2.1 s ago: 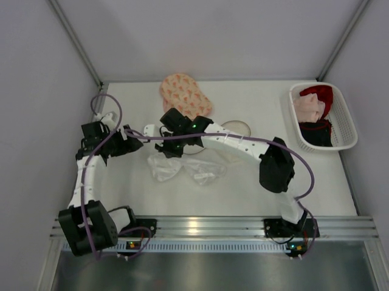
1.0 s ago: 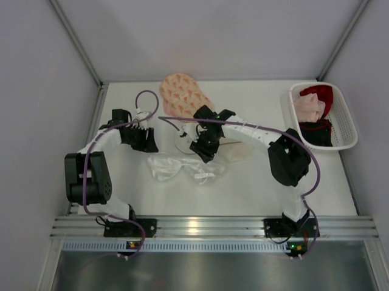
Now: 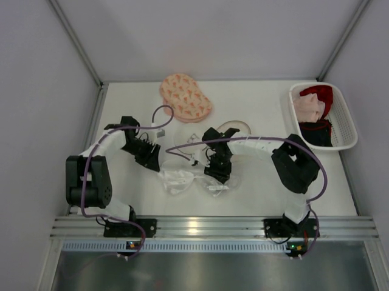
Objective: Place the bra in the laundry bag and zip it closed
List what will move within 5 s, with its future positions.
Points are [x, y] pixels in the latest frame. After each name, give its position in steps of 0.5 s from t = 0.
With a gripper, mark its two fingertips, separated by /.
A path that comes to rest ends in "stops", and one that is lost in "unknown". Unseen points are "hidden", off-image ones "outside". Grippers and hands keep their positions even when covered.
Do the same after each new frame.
robot's left gripper: [155, 168]/[159, 170] [166, 148]/[171, 152] [185, 152]/[184, 158] [193, 161]/[191, 167] [191, 162]/[191, 162] [190, 142]/[190, 142] [217, 170]/[217, 170] [225, 175]/[224, 181] [168, 145]/[171, 153] [152, 168]/[154, 173] [158, 171]/[159, 175]
robot's right gripper: [222, 183]/[222, 178] [212, 165]/[215, 147] [232, 144]/[247, 129] [246, 143]/[263, 135] [246, 145]/[262, 136] [246, 152]/[262, 143] [245, 160]/[260, 153] [247, 164]/[254, 161] [236, 170]/[242, 166] [222, 174]/[227, 170] [220, 178]/[223, 175]

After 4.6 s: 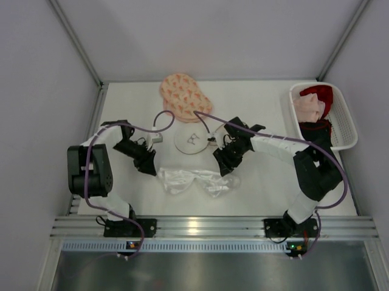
white satin bra: [198, 181] [198, 181] [193, 184] [192, 184] [193, 184] [193, 184] [190, 183] [186, 181] [181, 179] [170, 181] [166, 183]
robot's left gripper: [154, 169]/[156, 174] [156, 170]/[157, 173] [153, 171]/[154, 173] [155, 171]/[155, 171] [151, 168]/[152, 171] [151, 157]/[152, 167] [149, 147]/[151, 158] [146, 148]/[149, 158] [147, 160]/[149, 169] [141, 164]/[143, 169] [138, 166]/[141, 174]
robot's right gripper: [222, 175]/[226, 171] [219, 179]/[222, 176] [212, 184]/[214, 181] [217, 171]/[222, 164] [227, 173]/[233, 165] [230, 178]/[235, 169] [232, 182]/[233, 179] [226, 173]/[226, 173] [201, 166]/[201, 166] [169, 172]/[169, 172] [161, 183]/[161, 183]

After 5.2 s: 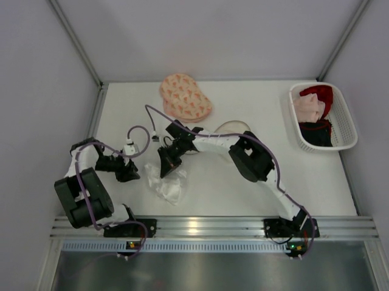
white satin bra: [167, 183] [170, 176] [172, 175] [172, 175] [172, 176] [173, 176] [172, 176] [170, 177] stops
robot's left gripper: [138, 170]/[140, 177] [150, 166]/[151, 173] [153, 161]/[155, 168] [154, 161]/[156, 169] [152, 152]/[155, 158] [151, 153]/[155, 154] [160, 163]/[162, 162] stops
robot's right gripper: [162, 177]/[162, 177] [169, 162]/[175, 158] [176, 164]/[181, 158] [173, 171]/[177, 166] [174, 174]/[178, 169] [175, 171]/[180, 165] [175, 171]/[179, 163] [172, 171]/[174, 166] [172, 170]/[174, 165] [166, 169]/[168, 163] [160, 170]/[162, 164]

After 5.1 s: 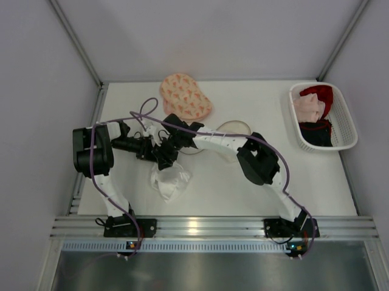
white satin bra: [169, 178] [169, 177] [168, 176] [170, 169] [172, 163] [171, 164] [171, 165] [171, 164] [171, 163] [167, 161] [165, 162]
robot's left gripper: [160, 161]/[161, 161] [160, 161]/[161, 161] [160, 161]/[161, 161] [160, 162]/[161, 162] [158, 162]/[161, 162] [149, 159]/[154, 155] [159, 160]/[162, 155] [164, 163]/[167, 158] [166, 164]/[166, 164] [162, 161]/[162, 161] [162, 162]/[162, 161]
robot's right gripper: [159, 170]/[161, 164] [159, 171]/[159, 168] [157, 166]/[157, 166] [162, 151]/[162, 151] [162, 145]/[162, 145] [162, 147]/[162, 147] [161, 150]/[161, 150] [162, 150]/[162, 150] [161, 151]/[161, 151] [178, 138]/[180, 137] [168, 162]/[170, 161]

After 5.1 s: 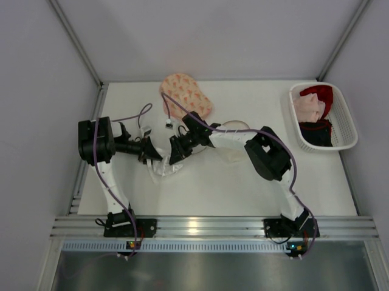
white satin bra: [165, 162] [164, 160] [162, 158] [160, 137] [162, 131] [174, 143] [186, 149] [193, 147] stops
round white mesh laundry bag: [215, 140] [215, 140] [215, 140] [215, 140] [212, 142] [197, 150] [188, 152] [190, 147] [187, 146] [186, 146] [184, 146]
robot's left gripper: [162, 162]/[163, 159] [164, 162]/[166, 157] [162, 157]/[162, 157] [157, 131]/[157, 131] [159, 125]/[159, 125] [175, 147]/[175, 147] [184, 146]/[184, 146] [192, 141]/[192, 141] [184, 144]/[184, 143] [178, 146]/[179, 146] [197, 147]/[197, 147]
robot's right gripper: [169, 165]/[171, 164] [170, 168]/[171, 167] [171, 162]/[178, 154] [225, 113]/[238, 109] [237, 126]/[240, 125] [206, 138]/[207, 138] [200, 136]/[200, 136] [198, 139]/[198, 139] [195, 140]/[195, 140] [194, 140]/[194, 140] [192, 145]/[192, 145]

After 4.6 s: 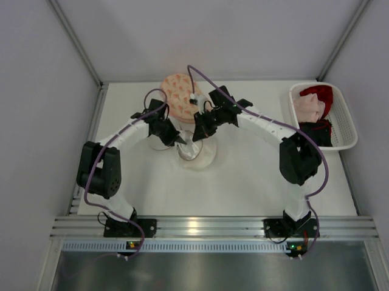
white satin bra: [191, 148] [191, 149] [192, 150] [194, 149] [196, 146] [197, 141] [201, 145] [203, 145] [205, 145] [210, 141] [208, 144]
round white mesh laundry bag: [185, 146] [183, 146] [182, 145] [184, 141] [192, 138] [200, 138] [200, 136] [201, 136] [202, 138] [197, 128] [192, 131]
robot's left gripper: [185, 144]/[185, 144] [195, 150]/[195, 150] [165, 141]/[165, 141] [188, 139]/[188, 139] [192, 141]/[193, 140] [186, 126]/[201, 122] [160, 115]/[172, 109] [168, 119]/[178, 113] [175, 128]/[177, 127] [165, 112]/[165, 112] [152, 108]/[152, 108]
robot's right gripper: [193, 141]/[193, 141] [193, 148]/[193, 148] [190, 143]/[190, 143] [189, 149]/[189, 149] [200, 147]/[200, 147] [209, 148]/[209, 148] [215, 153]/[216, 153] [219, 152]/[219, 153] [221, 152]/[221, 152] [225, 142]/[225, 142] [225, 133]/[225, 133]

